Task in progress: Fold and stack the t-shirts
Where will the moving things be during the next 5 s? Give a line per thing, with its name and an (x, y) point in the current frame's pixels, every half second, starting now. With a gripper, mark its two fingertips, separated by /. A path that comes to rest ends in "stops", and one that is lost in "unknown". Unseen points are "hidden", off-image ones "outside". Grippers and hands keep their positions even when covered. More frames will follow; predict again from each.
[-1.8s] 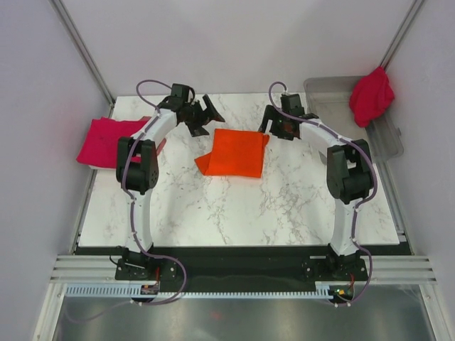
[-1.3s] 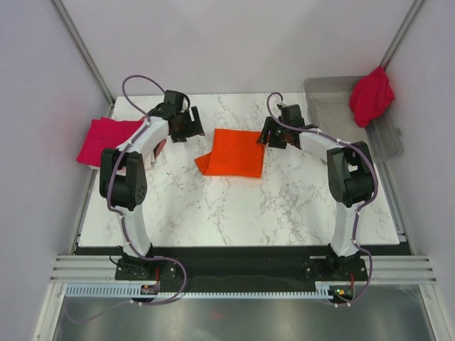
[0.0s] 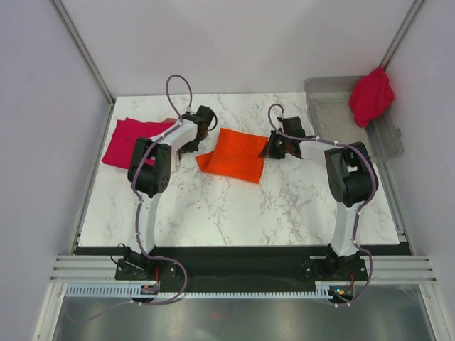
orange t-shirt: (236, 156) (249, 163) (251, 163) (251, 163) (251, 163) (251, 163) (251, 163) (251, 163) (246, 164) (241, 166) (239, 167)
magenta-topped stack of folded t-shirts: (141, 145) (161, 146) stops
robot's left gripper: (181, 153)/(181, 153) (200, 148)/(208, 148) (195, 142)/(217, 141) (218, 143)/(235, 142) (230, 146)/(240, 145) (231, 145)/(239, 143) (225, 147)/(234, 145) (231, 147)/(237, 146) (226, 151)/(234, 149) (219, 153)/(228, 151) (222, 152)/(224, 151)
robot's right gripper: (262, 156)/(262, 156) (277, 163)/(289, 167) (282, 158)/(301, 165) (278, 156)/(291, 164) (274, 150)/(283, 155) (275, 149)/(283, 154) (275, 149)/(283, 154) (275, 149)/(283, 153) (273, 151)/(276, 152) (263, 152)/(266, 153) (263, 153)/(265, 154)

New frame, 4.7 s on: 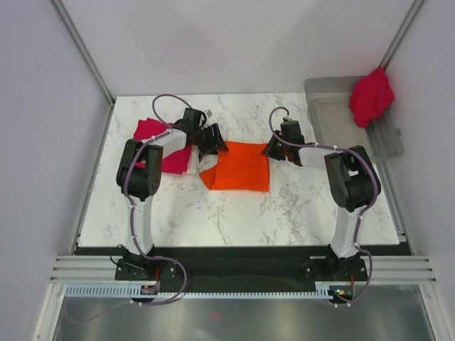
orange t-shirt: (240, 166) (239, 167) (241, 166) (238, 163) (233, 160) (256, 193) (276, 211) (276, 211) (257, 202) (246, 197) (246, 197)
robot's left gripper: (219, 153)/(228, 150) (223, 152)/(223, 152) (222, 151)/(222, 151) (218, 147)/(218, 147) (212, 143)/(212, 143) (240, 169)/(242, 169) (245, 174)/(257, 176) (255, 180)/(266, 183) (206, 163)/(219, 161) (204, 169)/(216, 167) (205, 186)/(217, 184)
robot's right gripper: (263, 152)/(266, 154) (263, 153)/(263, 153) (262, 147)/(262, 147) (257, 146)/(257, 146) (241, 138)/(241, 138) (283, 189)/(283, 189) (293, 201)/(311, 214) (297, 207)/(313, 221) (271, 187)/(283, 192) (261, 164)/(275, 167) (254, 168)/(270, 170)

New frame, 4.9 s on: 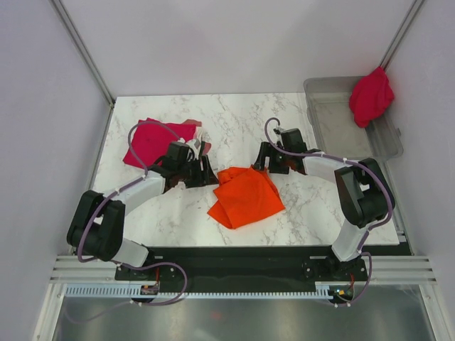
orange t-shirt: (246, 197) (246, 197) (246, 196) (244, 188) (242, 184) (241, 182) (242, 182) (224, 171) (173, 156) (160, 146) (160, 140)
robot's left gripper: (205, 183)/(218, 181) (209, 190)/(221, 188) (220, 191)/(220, 191) (226, 167)/(226, 167) (220, 167)/(231, 166) (221, 166)/(232, 165) (230, 165)/(230, 165) (205, 154)/(205, 154) (135, 134)/(135, 134) (136, 123)/(136, 123) (132, 118)/(145, 110)
robot's right gripper: (254, 168)/(269, 171) (254, 166)/(269, 167) (261, 172)/(261, 172) (263, 169)/(263, 169) (261, 168)/(267, 169) (259, 168)/(270, 170) (263, 168)/(263, 168) (241, 159)/(241, 159) (186, 141)/(186, 141) (174, 136)/(174, 136) (194, 127)/(212, 131)

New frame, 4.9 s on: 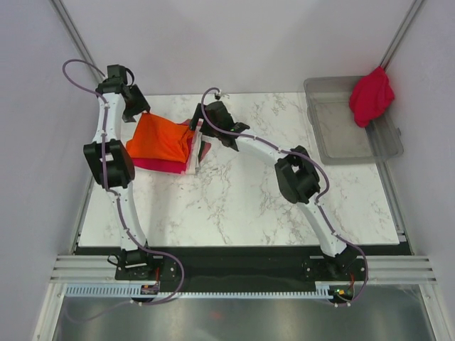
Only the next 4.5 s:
robot's left gripper: (135, 120)/(148, 112) (126, 116)/(141, 107) (159, 156)/(171, 147) (158, 156)/(168, 147) (155, 162)/(165, 151) (153, 164)/(163, 154) (153, 164)/(163, 154) (143, 147)/(156, 135) (149, 160)/(167, 149) (166, 193)/(180, 185)
robot's right gripper: (190, 125)/(209, 130) (178, 119)/(195, 123) (181, 126)/(193, 136) (179, 128)/(189, 139) (178, 132)/(188, 142) (175, 126)/(182, 133) (181, 120)/(186, 123) (196, 116)/(210, 121) (257, 128)/(276, 129) (288, 175)/(310, 178)

